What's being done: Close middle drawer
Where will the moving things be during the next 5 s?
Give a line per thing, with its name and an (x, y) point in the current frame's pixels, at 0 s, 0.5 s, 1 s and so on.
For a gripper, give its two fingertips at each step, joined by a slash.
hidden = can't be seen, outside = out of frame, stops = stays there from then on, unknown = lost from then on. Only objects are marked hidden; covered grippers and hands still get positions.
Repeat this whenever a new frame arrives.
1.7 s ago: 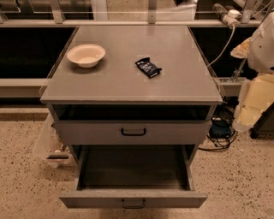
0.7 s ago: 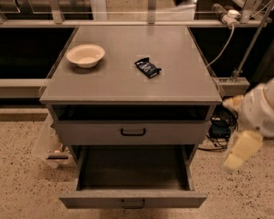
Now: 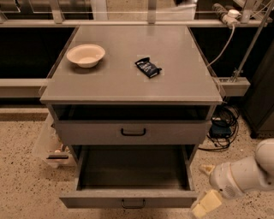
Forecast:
robot gripper: (200, 168)/(192, 215) (190, 185)/(182, 217) (183, 196)/(179, 213) (180, 203)/(179, 207) (180, 197)/(180, 201) (182, 190)/(181, 193) (182, 187)/(182, 191) (183, 186)/(183, 189) (184, 186)/(184, 189) (185, 179)/(185, 182) (191, 177)/(190, 181)

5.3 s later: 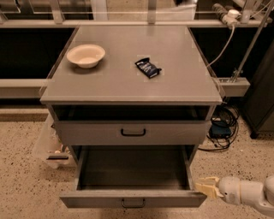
gray drawer with black handle: (134, 178) (134, 178) (134, 178) (134, 178) (134, 178) (134, 172) (134, 165) (134, 163) (134, 162) (134, 156) (134, 148)
robot gripper: (196, 181)/(194, 186) (209, 207)/(208, 210) (205, 217)/(204, 217) (191, 217)/(190, 217) (169, 210)/(168, 214) (163, 196)/(162, 201) (162, 185)/(161, 188) (163, 185)/(162, 188) (167, 181)/(166, 184) (172, 174)/(170, 176) (173, 166)/(171, 168)

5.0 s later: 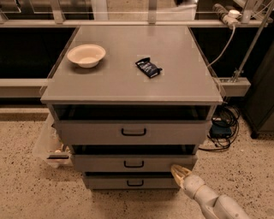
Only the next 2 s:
robot gripper: (173, 166)/(171, 168) (177, 167)/(175, 170) (190, 176)/(188, 180) (199, 186)/(195, 192) (197, 184)/(191, 195)

